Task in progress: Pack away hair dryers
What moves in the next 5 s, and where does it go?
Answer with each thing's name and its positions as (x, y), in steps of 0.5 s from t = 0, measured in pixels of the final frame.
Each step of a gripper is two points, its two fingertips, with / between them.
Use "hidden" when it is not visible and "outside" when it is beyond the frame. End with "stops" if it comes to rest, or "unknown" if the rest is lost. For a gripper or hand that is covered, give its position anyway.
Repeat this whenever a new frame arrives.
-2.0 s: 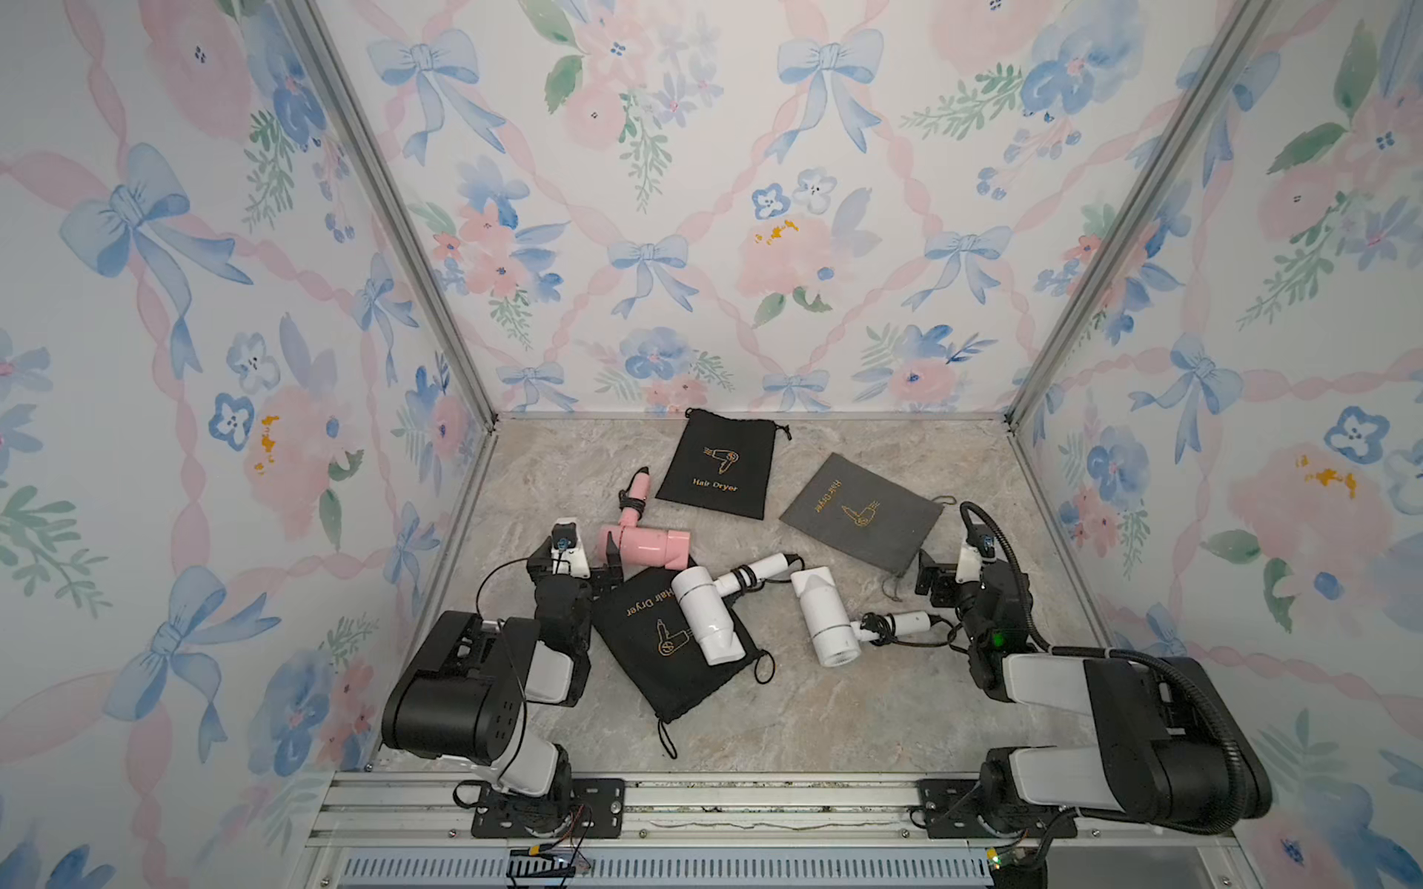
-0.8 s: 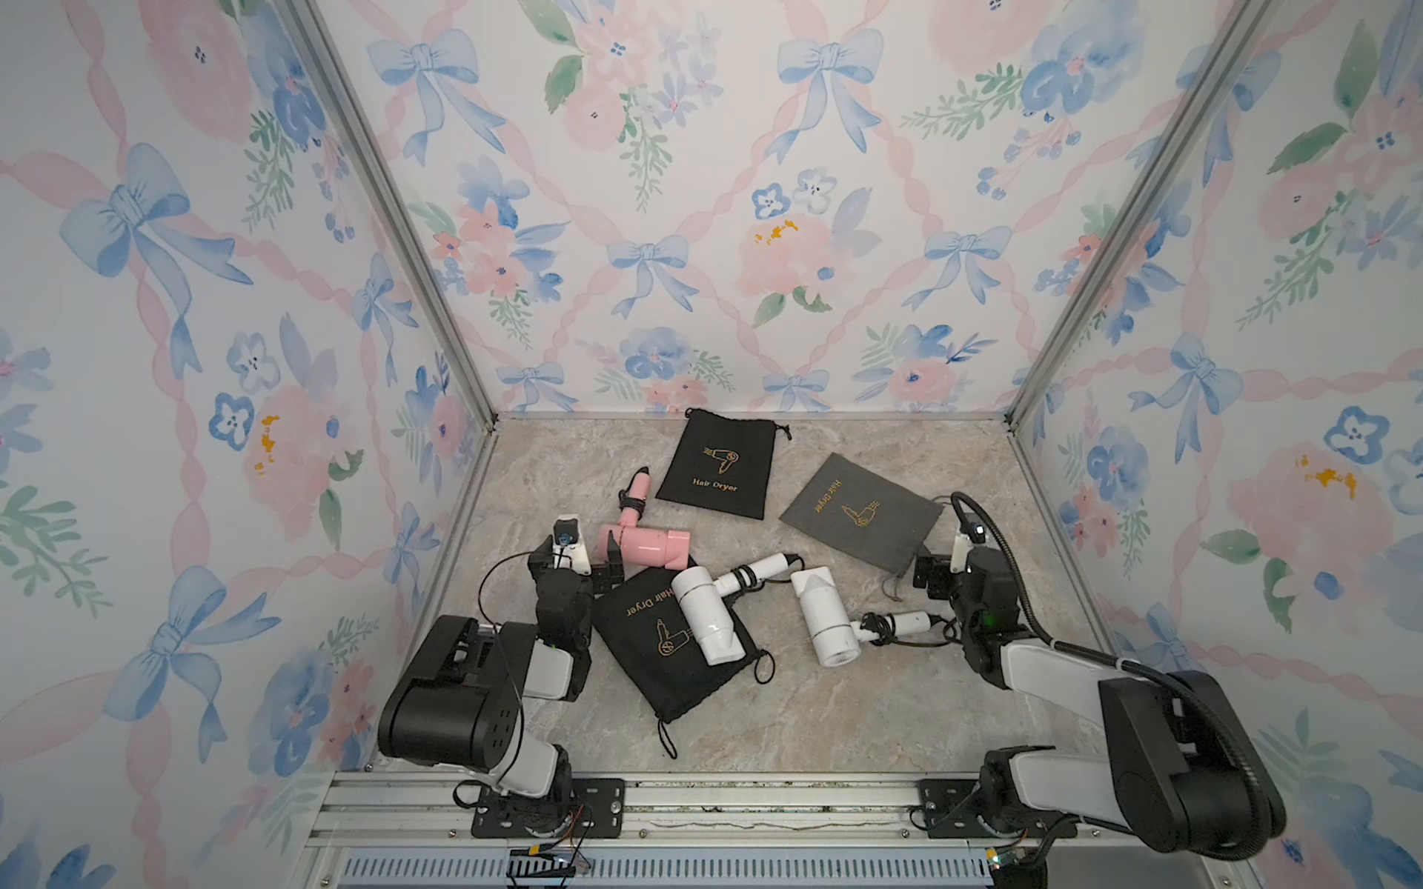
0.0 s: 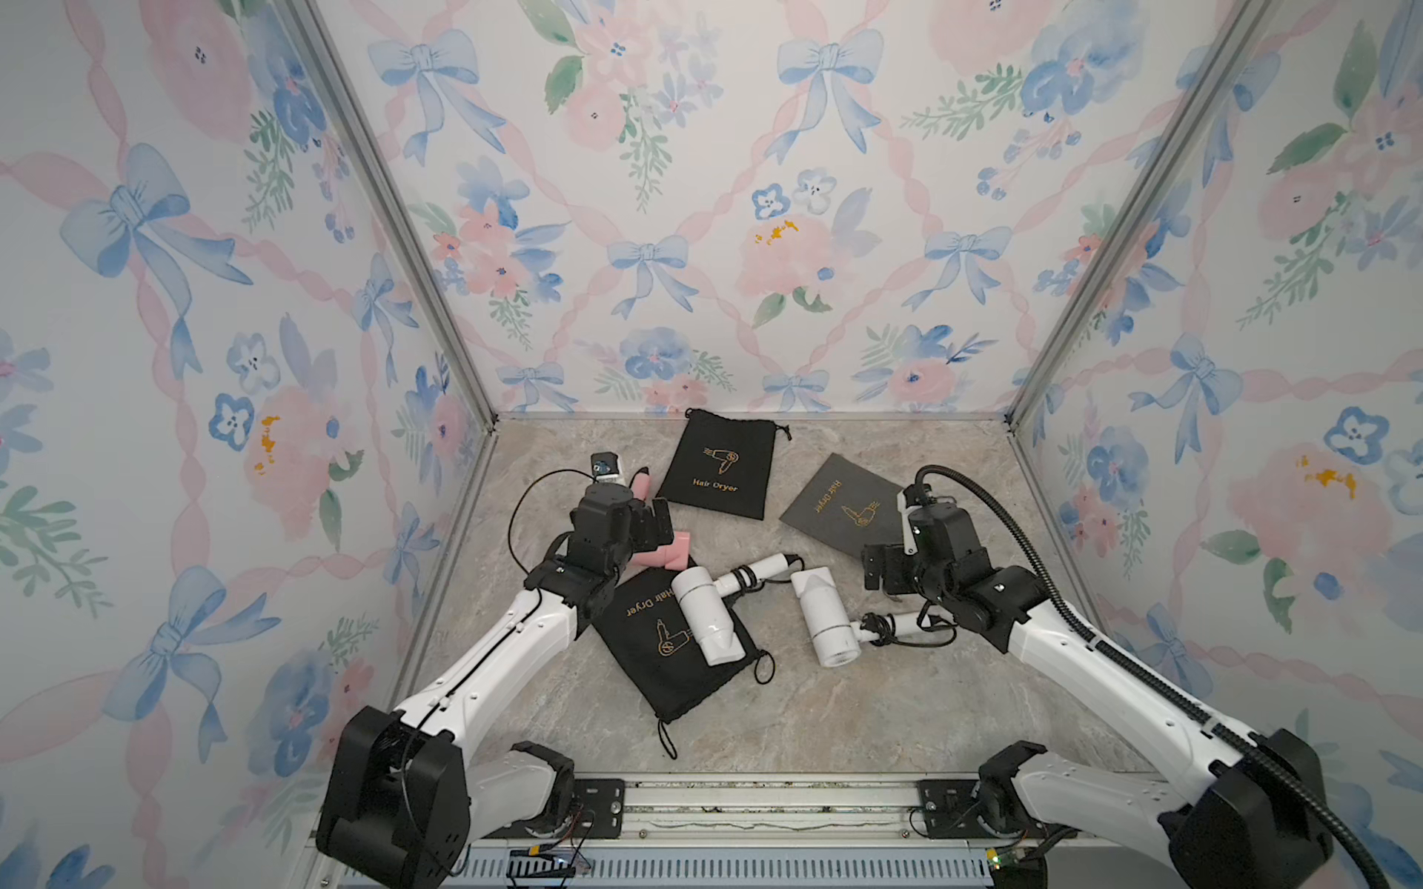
white folding hair dryer: (720, 602) (720, 602) (720, 602) (720, 602) (720, 602) (719, 598) (714, 582) (721, 553) stops
robot's left gripper: (606, 509)/(662, 502) (606, 555)/(658, 540) (617, 573)/(667, 558) (612, 576)/(660, 560) (609, 575)/(657, 558) (607, 572)/(656, 555) (606, 566)/(655, 550) (636, 522)/(681, 523) (680, 515)/(721, 532) (694, 508)/(731, 523) (714, 502)/(732, 507)
robot's right gripper: (862, 555)/(919, 551) (777, 570)/(808, 533) (752, 567)/(759, 519) (752, 594)/(751, 549) (757, 599)/(752, 557) (754, 584)/(751, 567) (762, 575)/(761, 557) (772, 551)/(774, 532) (781, 534)/(784, 514) stops

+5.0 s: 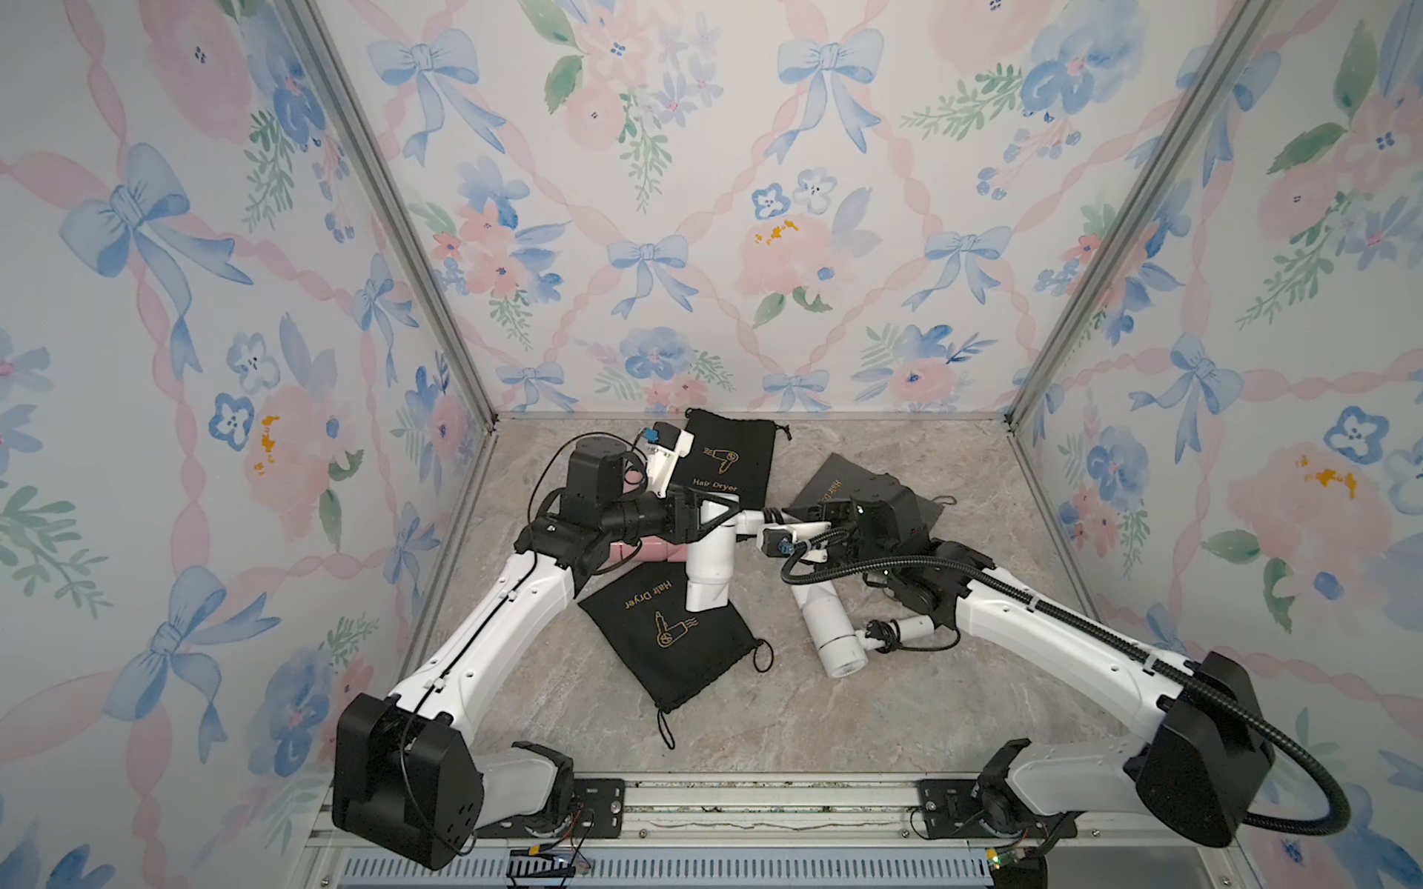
white folding hair dryer: (725, 545) (725, 531) (716, 531) (718, 520) (714, 494) (714, 468) (718, 464) (739, 463) (763, 461) (796, 452) (809, 446)
robot's left gripper: (713, 502)/(733, 508) (710, 487)/(736, 494) (715, 509)/(737, 517) (713, 495)/(737, 503) (708, 464)/(736, 471) (705, 436)/(735, 444) (710, 433)/(739, 443) (722, 437)/(750, 443) (763, 423)/(786, 430) (804, 411)/(822, 419) (811, 405)/(828, 413)
robot's right gripper: (781, 532)/(783, 512) (783, 523)/(786, 503) (774, 525)/(777, 504) (771, 516)/(776, 496) (756, 494)/(767, 476) (728, 476)/(746, 469) (727, 476)/(760, 469) (775, 508)/(816, 487) (824, 452)/(841, 442) (833, 435)/(836, 428) (834, 428)/(834, 423)

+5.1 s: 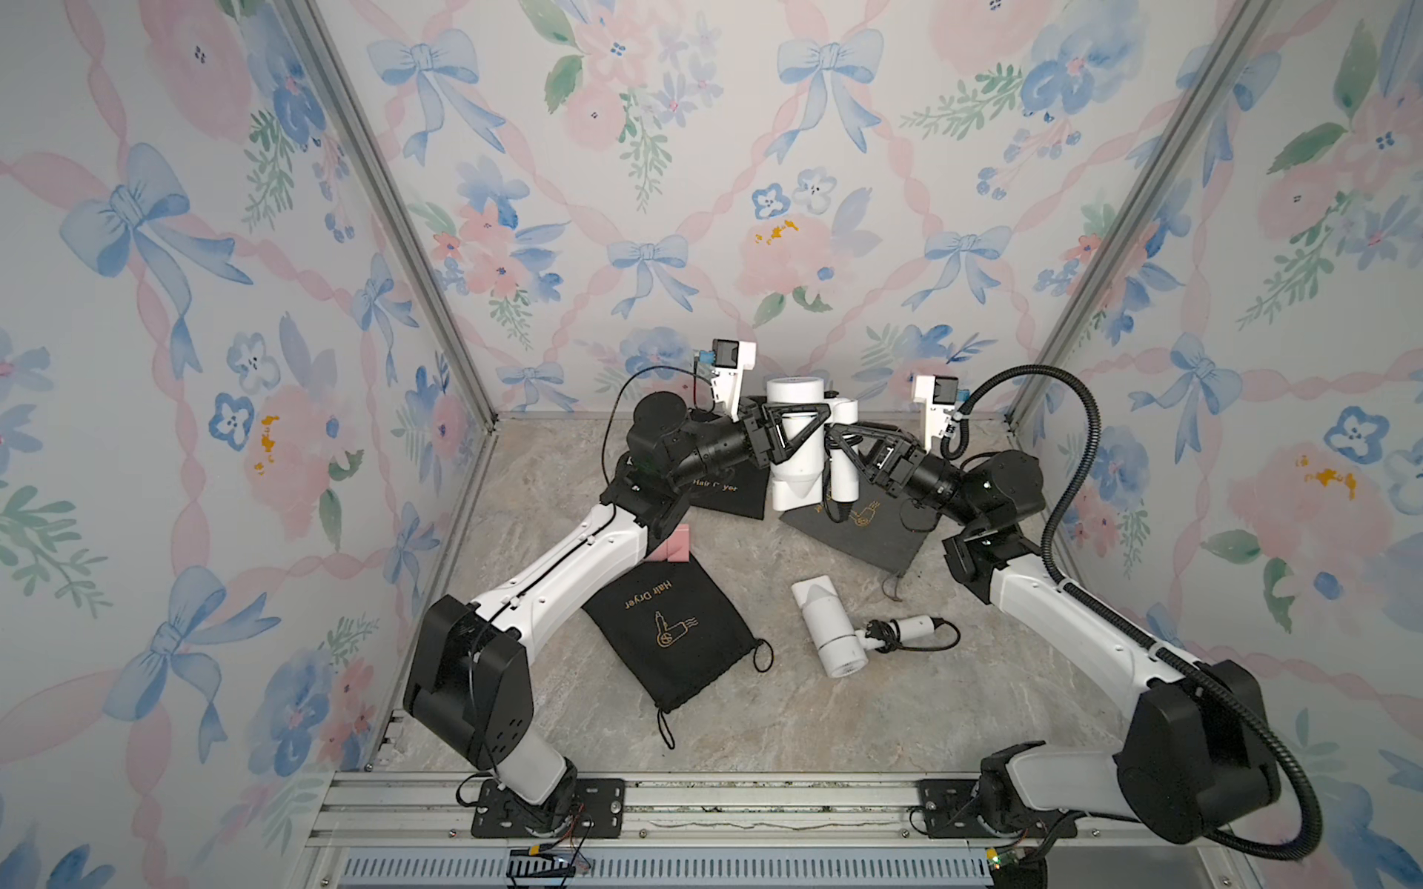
white folding hair dryer: (809, 444) (849, 431) (974, 480) (1043, 521) (1046, 534) (1026, 540) (1000, 539) (979, 538) (949, 544) (916, 551) (895, 558)
grey drawstring bag: (863, 513) (863, 513) (863, 513) (863, 513) (860, 510) (856, 505) (843, 470) (809, 429) (775, 447) (752, 482) (738, 503)
robot's left gripper: (810, 404)/(828, 412) (739, 382)/(776, 388) (769, 462)/(813, 471) (865, 516)/(906, 540) (892, 541)/(927, 565) (891, 548)/(893, 549) (856, 488)/(857, 489) (808, 399)/(809, 400) (769, 411)/(770, 412) (749, 503)/(750, 503) (733, 496)/(767, 510)
robot's right gripper: (835, 427)/(835, 422) (874, 417)/(880, 418) (987, 463)/(1009, 476) (1066, 506)/(1090, 526) (1072, 520)/(1096, 540) (1040, 520)/(1065, 537) (1005, 517)/(1031, 531) (983, 518)/(1010, 529) (929, 523)/(954, 528) (894, 531)/(918, 533) (895, 535)/(918, 537)

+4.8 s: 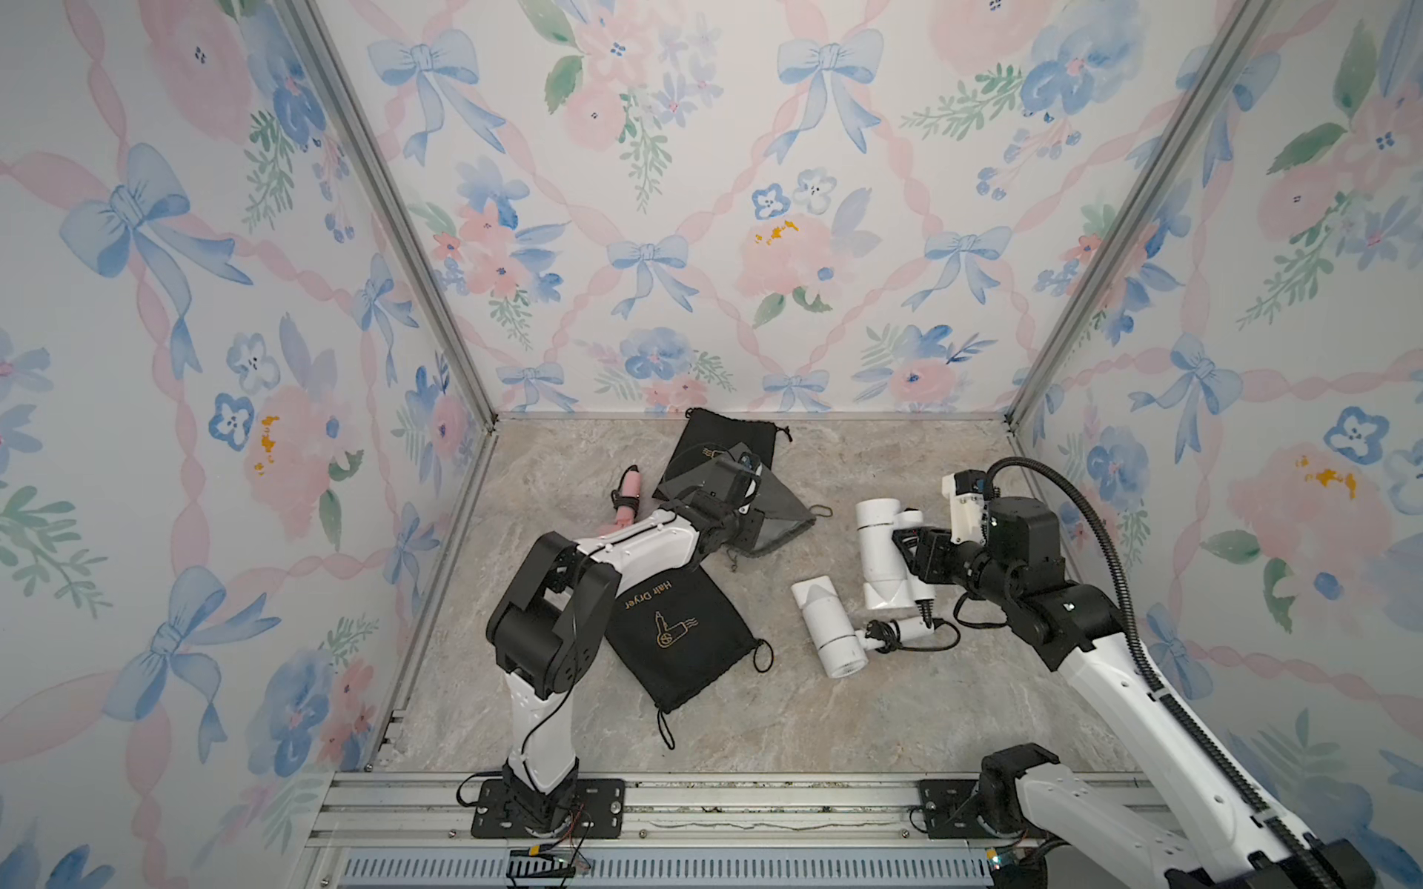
white folding hair dryer: (896, 556) (894, 562) (900, 567) (896, 571) (853, 575) (813, 577) (801, 562) (792, 551) (788, 551) (787, 552) (793, 537)
robot's left gripper: (732, 513)/(759, 523) (754, 494)/(787, 513) (753, 521)/(780, 543) (759, 531)/(760, 532) (754, 494)/(755, 495) (756, 498)/(758, 498) (755, 490)/(756, 491) stops
robot's right gripper: (895, 535)/(918, 536) (896, 540)/(919, 541) (906, 545)/(929, 548) (900, 549)/(922, 551) (854, 558)/(874, 552) (808, 556)/(828, 547) (794, 539)/(813, 529) (785, 533)/(804, 523) (775, 533)/(794, 523) (766, 533)/(785, 525) (793, 510)/(812, 511)

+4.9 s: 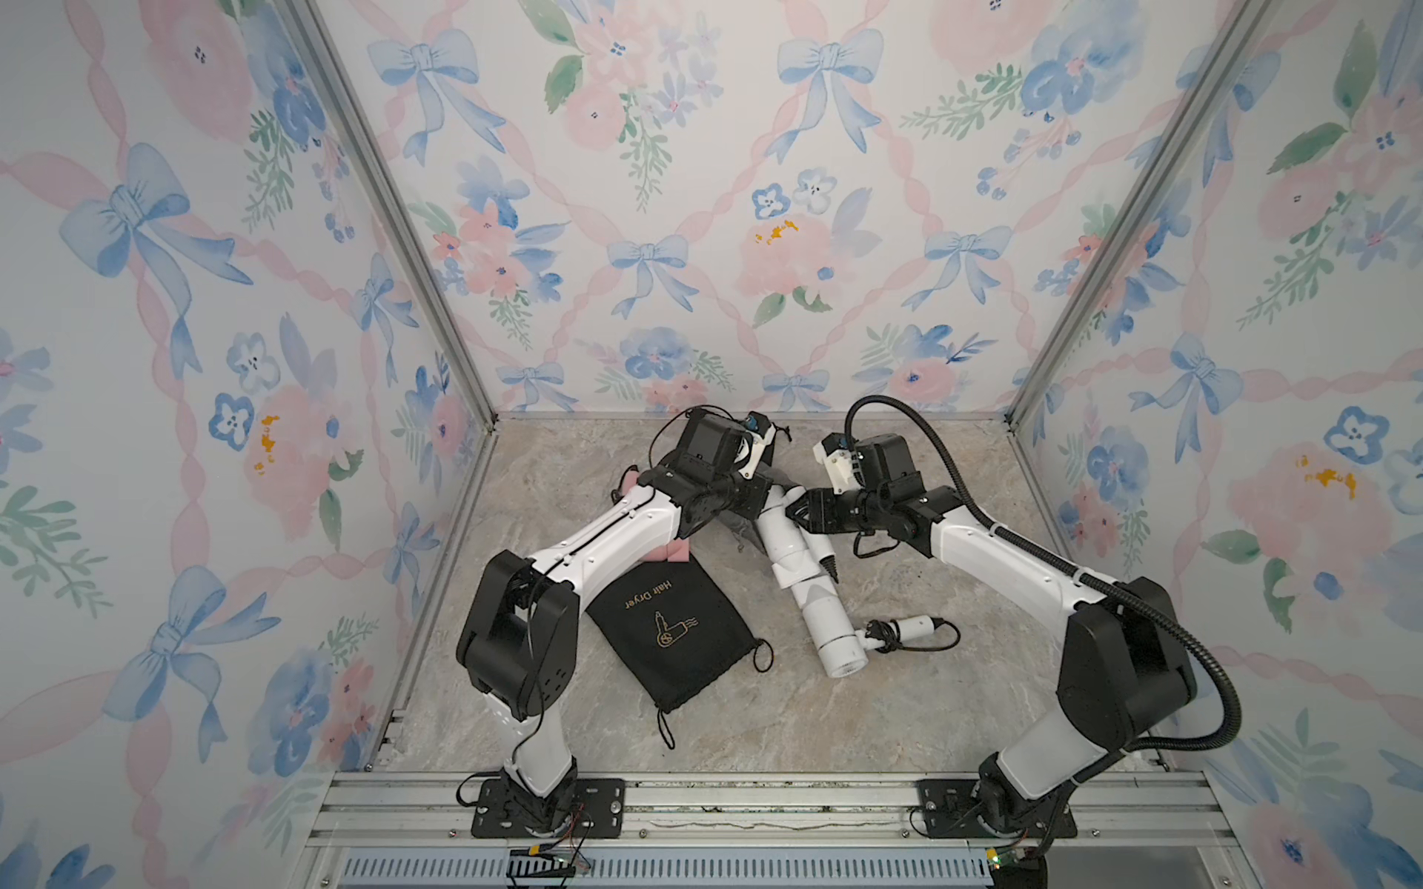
robot's left gripper: (764, 487)/(766, 487) (764, 486)/(766, 487) (770, 490)/(772, 491) (777, 491)/(780, 493) (775, 498)/(778, 499) (765, 511)/(768, 513) (764, 514)/(766, 515) (780, 500)/(782, 502) (769, 531)/(771, 532) (763, 532)/(766, 533) (756, 529)/(758, 530)

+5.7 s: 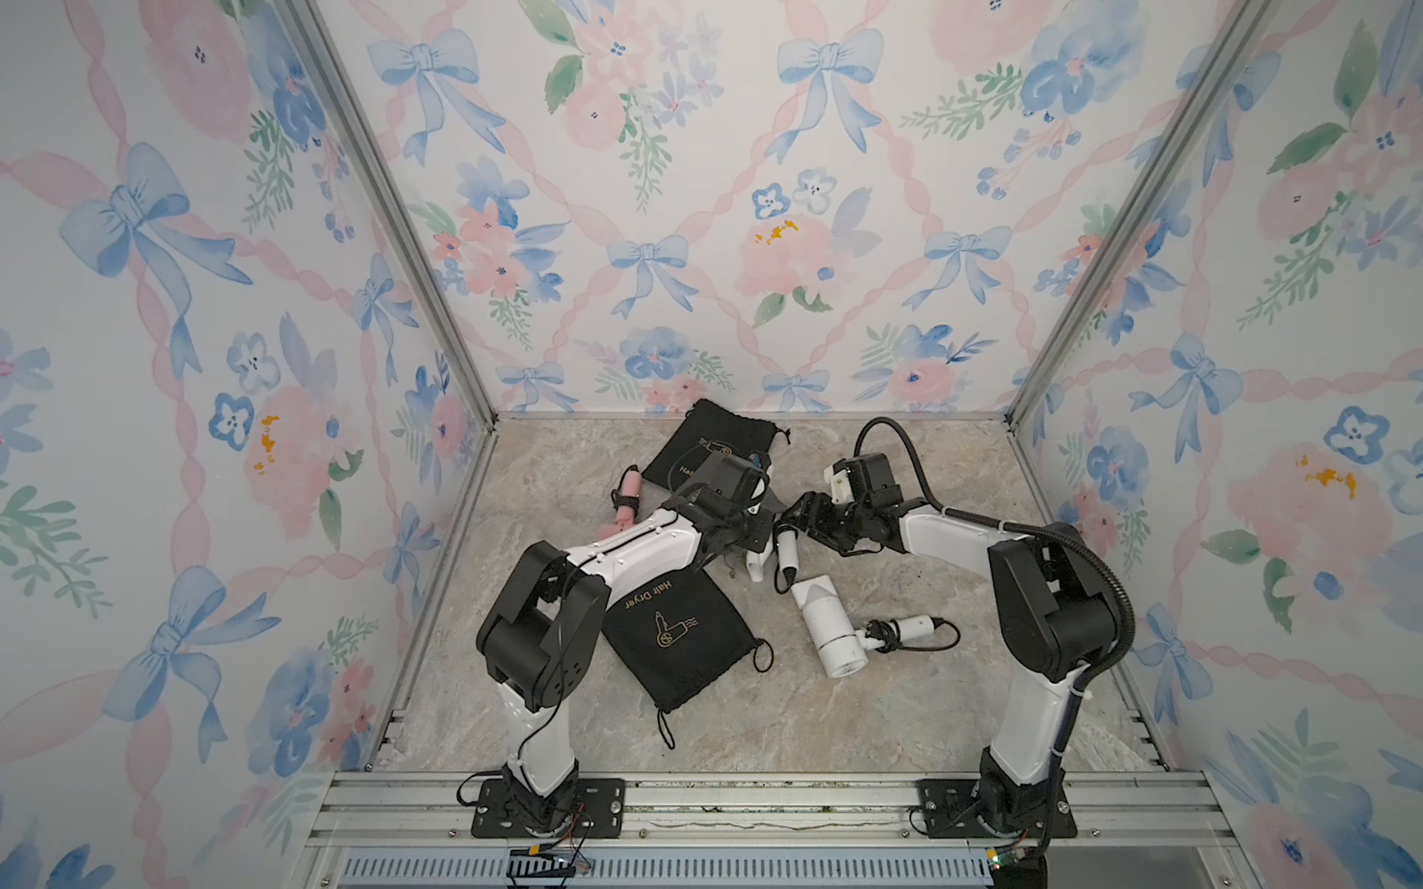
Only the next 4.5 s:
white folding hair dryer: (767, 542) (767, 542) (767, 542) (767, 543) (765, 544) (759, 542) (750, 532) (757, 519) (766, 506) (772, 498)
grey drawstring bag: (732, 502) (732, 502) (732, 502) (732, 502) (732, 502) (729, 498) (736, 494) (750, 489) (766, 483) (776, 480)
robot's left gripper: (760, 523)/(762, 524) (759, 522)/(761, 522) (759, 521)/(762, 522) (761, 520)/(764, 521) (760, 514)/(763, 515) (754, 509)/(757, 509) (742, 500)/(745, 500) (745, 496)/(749, 497) (754, 483)/(757, 484) (773, 453)/(776, 454)
robot's right gripper: (782, 517)/(807, 532) (792, 518)/(817, 519) (776, 526)/(801, 519) (773, 520)/(799, 512) (773, 512)/(791, 507) (782, 508)/(783, 508) (782, 499)/(783, 499) (784, 499)/(785, 499) (791, 484)/(791, 484) (817, 460)/(817, 461)

